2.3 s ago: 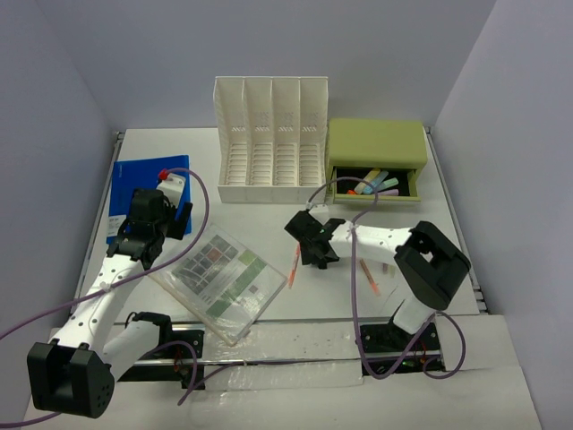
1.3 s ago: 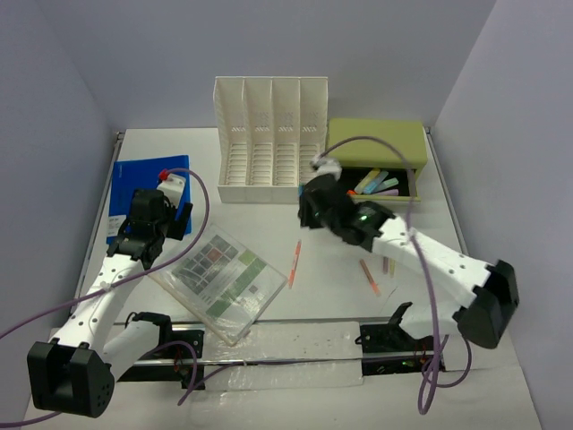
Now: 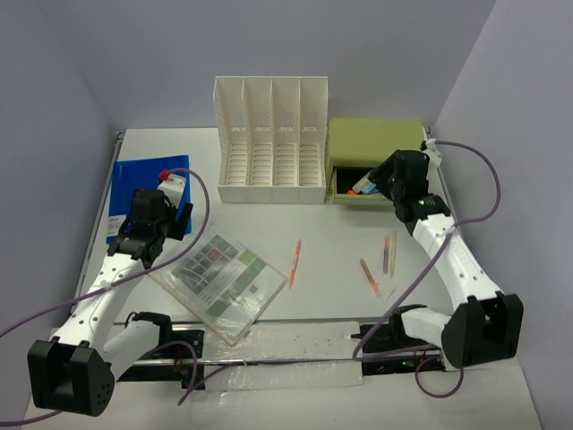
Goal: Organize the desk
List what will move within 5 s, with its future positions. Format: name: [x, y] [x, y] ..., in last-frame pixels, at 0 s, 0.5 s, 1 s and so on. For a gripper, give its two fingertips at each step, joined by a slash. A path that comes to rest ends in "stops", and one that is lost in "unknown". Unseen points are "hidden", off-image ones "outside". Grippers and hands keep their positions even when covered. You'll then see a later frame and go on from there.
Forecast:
blue highlighter: [376, 184] [378, 185] [380, 186] [382, 183] [383, 179] [380, 170] [379, 169] [382, 168] [385, 168] [387, 168] hidden
green upper drawer: [375, 185] [375, 184] [375, 183] [376, 180] [376, 177] [375, 168] [375, 167] [375, 166] [375, 166] [375, 162] [374, 156]
robot's right gripper: [373, 172]/[383, 181] [370, 200]/[378, 208] [372, 195]/[379, 203] [376, 192]/[382, 198] [377, 188]/[382, 194] [374, 177]/[379, 183] [375, 167]/[379, 171] [383, 169]/[387, 172] [373, 189]/[376, 192] [373, 180]/[376, 183] [372, 173]/[374, 175]

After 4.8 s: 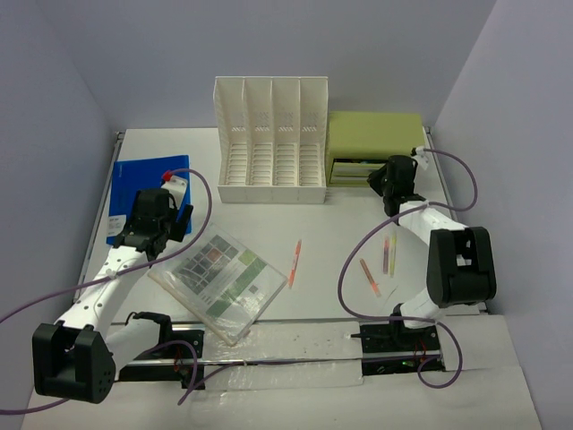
robot's right gripper: [372, 175]/[375, 177] [372, 169]/[375, 171] [372, 169]/[374, 172] [372, 181]/[378, 191] [370, 180]/[373, 192] [372, 178]/[374, 189] [374, 175]/[375, 187] [374, 176]/[375, 187] [375, 175]/[376, 185] [375, 173]/[375, 182] [375, 172]/[376, 179]

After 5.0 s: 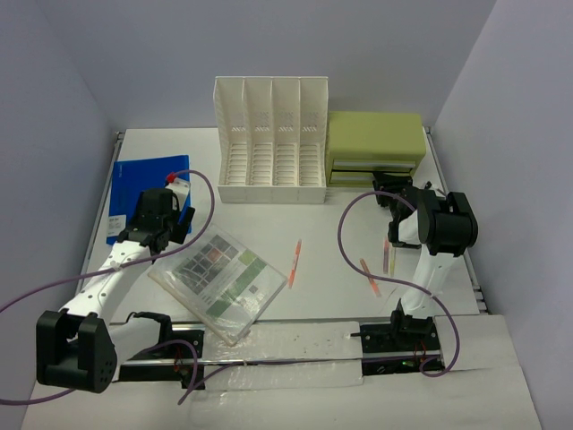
green lower drawer: [371, 170] [371, 170] [371, 173] [370, 180] [370, 188] stops
robot's right gripper: [375, 172]/[376, 180] [376, 172]/[376, 177] [377, 176]/[376, 180] [377, 187]/[376, 191] [376, 199]/[376, 203] [375, 203]/[374, 216] [371, 205]/[376, 219] [347, 212]/[367, 217] [346, 264]/[365, 263] [346, 266]/[360, 266] [350, 274]/[366, 274]

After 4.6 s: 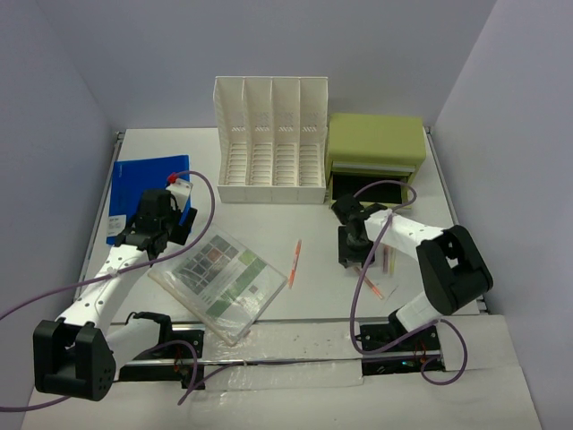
orange-brown pen: [369, 283] [364, 285] [358, 287] [332, 224] [367, 180] [379, 186] [381, 191] [381, 191] [381, 191] [381, 191] hidden
bright orange pen: [295, 264] [295, 264] [295, 264] [295, 264] [295, 264] [295, 264] [295, 264] [295, 264] [295, 241] [298, 205] [301, 201]
robot's left gripper: [149, 218]/[179, 229] [151, 218]/[181, 229] [152, 218]/[182, 230] [153, 219]/[182, 230] [193, 203]/[218, 223] [271, 232]/[283, 259] [288, 249]/[301, 273] [292, 260]/[297, 268] [299, 264]/[299, 264] [298, 197]/[298, 197] [304, 202]/[304, 202]
robot's right gripper: [347, 266]/[362, 266] [351, 276]/[367, 275] [362, 281]/[362, 281] [331, 224]/[331, 224] [371, 178]/[371, 178] [382, 181]/[384, 188] [384, 171]/[389, 182] [393, 171]/[399, 180] [396, 173]/[404, 182] [346, 187]/[362, 192] [318, 189]/[327, 192]

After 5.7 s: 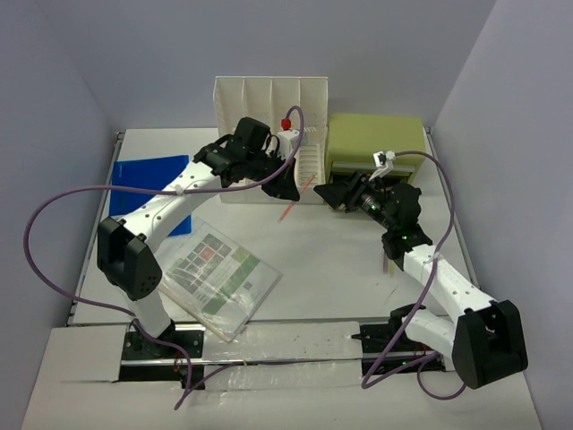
bright orange pen: [296, 199] [297, 201] [323, 198] [371, 185] [390, 185] [391, 193] [391, 193] [391, 193] [391, 193] [387, 192] [377, 190]
robot's left gripper: [299, 198]/[299, 198] [299, 202]/[299, 202] [289, 197]/[306, 210] [227, 209]/[247, 231] [192, 219]/[216, 239] stops
robot's right gripper: [315, 187]/[325, 186] [303, 184]/[309, 186] [309, 181]/[309, 182] [392, 169]/[392, 170] [400, 153]/[408, 170] [389, 179]/[404, 192] [417, 167]/[427, 178] [417, 178]/[422, 185] [415, 185]/[417, 187] stops

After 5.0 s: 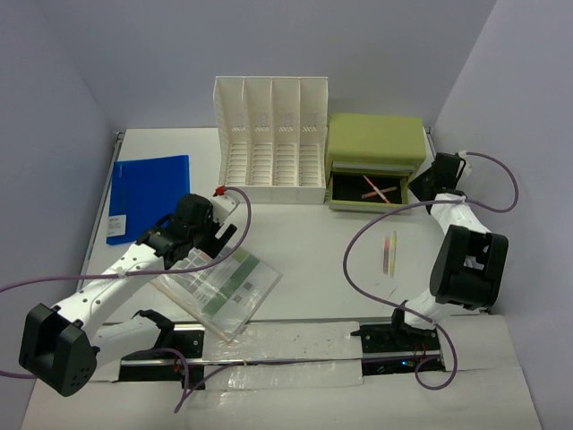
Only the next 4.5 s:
pink-purple pen: [386, 255] [386, 255] [386, 255] [378, 253] [371, 223] [373, 189] [366, 187] [347, 188] stops
yellow pen: [393, 254] [393, 254] [393, 254] [397, 255] [402, 256] stops
robot's right gripper: [413, 186]/[413, 186] [382, 212]/[392, 218] [381, 240]/[392, 246] [380, 248]/[386, 252] [353, 247]/[353, 247] [382, 185]/[382, 185] [379, 175]/[386, 189] [410, 196]/[427, 217] [402, 243]/[416, 261] [406, 251]/[406, 251]

